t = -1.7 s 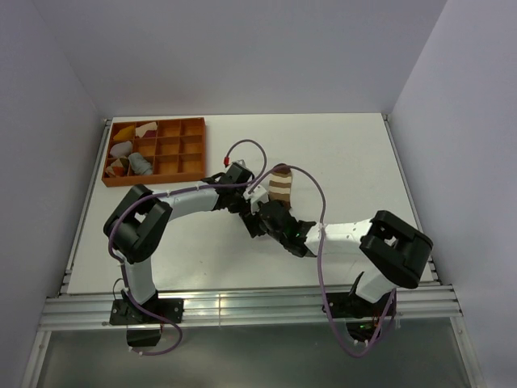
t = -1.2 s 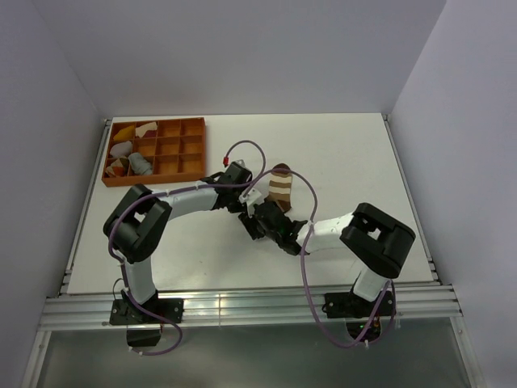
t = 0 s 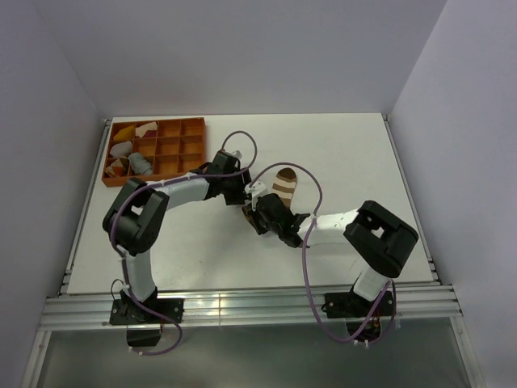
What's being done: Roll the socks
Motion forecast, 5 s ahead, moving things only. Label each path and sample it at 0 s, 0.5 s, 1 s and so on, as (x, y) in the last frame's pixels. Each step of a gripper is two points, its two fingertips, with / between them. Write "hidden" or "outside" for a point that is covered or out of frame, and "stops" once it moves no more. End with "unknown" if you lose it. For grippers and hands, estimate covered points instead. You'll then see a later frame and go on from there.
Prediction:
brown striped sock: (275, 200) (275, 200) (275, 200) (274, 199) (263, 193) (257, 190) stops
robot's left gripper: (245, 202)/(258, 199) (259, 202)/(268, 201) (266, 204)/(270, 204) (265, 201)/(265, 201) (252, 194)/(252, 194) (248, 192)/(248, 192) (238, 191)/(245, 190) (229, 193)/(237, 189) (245, 200)/(251, 198) (244, 203)/(249, 201) (237, 206)/(246, 201)

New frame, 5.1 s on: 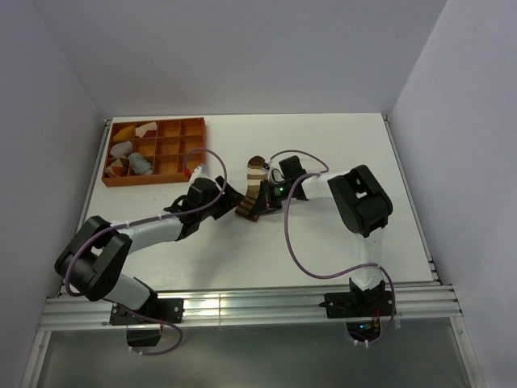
robot's left gripper: (231, 206)/(244, 197) (231, 216)/(241, 207) (238, 211)/(245, 204) (237, 210)/(247, 200) (238, 209)/(242, 205) (241, 207)/(241, 207) (239, 208)/(239, 208) (237, 208)/(237, 208) (239, 208)/(239, 208) (239, 207)/(239, 207) (220, 207)/(232, 200)
robot's right gripper: (251, 215)/(251, 215) (251, 215)/(251, 215) (251, 215)/(251, 215) (251, 215)/(251, 215) (251, 215)/(251, 215) (252, 214)/(253, 214) (253, 223)/(262, 216) (246, 222)/(256, 213) (239, 225)/(247, 216) (244, 219)/(244, 219) (251, 215)/(251, 215)

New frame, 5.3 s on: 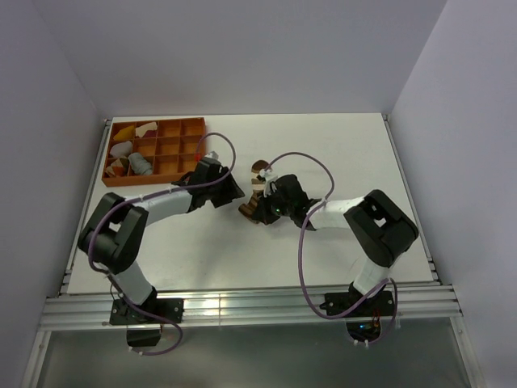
robot's left gripper: (232, 200)/(243, 194) (246, 202)/(256, 198) (254, 202)/(254, 202) (249, 199)/(249, 199) (241, 197)/(246, 195) (227, 190)/(238, 184) (234, 214)/(247, 208) (239, 211)/(249, 207) (246, 209)/(246, 209) stops
robot's right gripper: (253, 216)/(253, 216) (252, 219)/(252, 219) (253, 220)/(253, 220) (256, 219)/(256, 219) (257, 217)/(257, 217) (257, 217)/(257, 217) (258, 217)/(258, 217) (258, 217)/(258, 217) (258, 216)/(258, 216) (260, 207)/(269, 201) (245, 218)/(254, 208)

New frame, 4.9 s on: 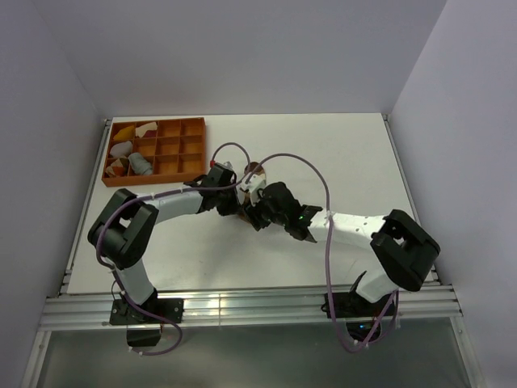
robot's left gripper: (242, 211)/(242, 211) (242, 212)/(242, 212) (241, 212)/(242, 212) (219, 213)/(234, 205) (223, 214)/(236, 206) (226, 217)/(237, 210) (229, 215)/(239, 209) (236, 213)/(236, 213) stops
robot's right gripper: (246, 217)/(255, 207) (247, 225)/(254, 217) (249, 221)/(249, 221) (244, 220)/(244, 220) (244, 221)/(244, 221) (244, 221)/(244, 221) (246, 221)/(246, 221) (247, 220)/(247, 220) (248, 215)/(256, 210) (238, 220)/(247, 209) (240, 225)/(248, 214)

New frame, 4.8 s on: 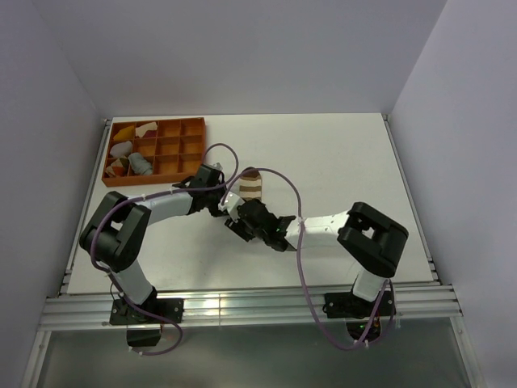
brown striped sock: (249, 196) (246, 198) (243, 199) (240, 201) (237, 204) (235, 205) (237, 203) (237, 203) (237, 202) (234, 203) (228, 208)
robot's left gripper: (236, 212)/(236, 212) (237, 211)/(237, 211) (221, 214)/(234, 207) (217, 218)/(229, 210) (220, 220)/(230, 213) (224, 218)/(225, 217) (228, 214)/(228, 214) (229, 214)/(229, 214) (229, 214)/(229, 214) (218, 217)/(229, 211) (199, 216)/(210, 207)
robot's right gripper: (239, 226)/(246, 216) (242, 220)/(246, 215) (241, 217)/(241, 217) (234, 220)/(234, 220) (233, 223)/(233, 223) (234, 223)/(235, 223) (239, 219)/(245, 212) (235, 228)/(241, 216) (238, 229)/(242, 220) (237, 225)/(237, 225) (226, 233)/(226, 233)

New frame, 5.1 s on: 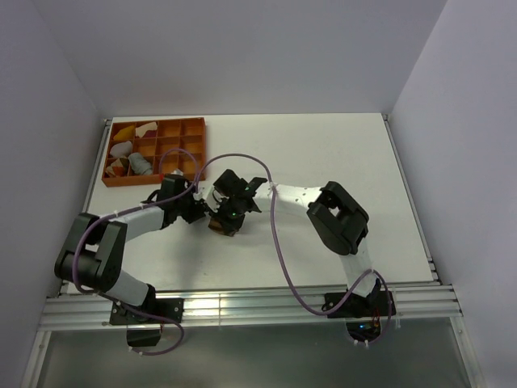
brown striped sock: (226, 209) (225, 213) (225, 214) (219, 216) (216, 217) (217, 217) (219, 217) (220, 217) (220, 214) (221, 211) (221, 210)
robot's left gripper: (205, 214)/(213, 207) (220, 200)/(220, 200) (224, 197)/(225, 196) (209, 196)/(223, 186) (202, 200)/(211, 193) (190, 198)/(203, 186) (198, 209)/(207, 202) (217, 194)/(222, 191) (213, 190)/(225, 182) (194, 195)/(210, 185) (179, 205)/(192, 192)

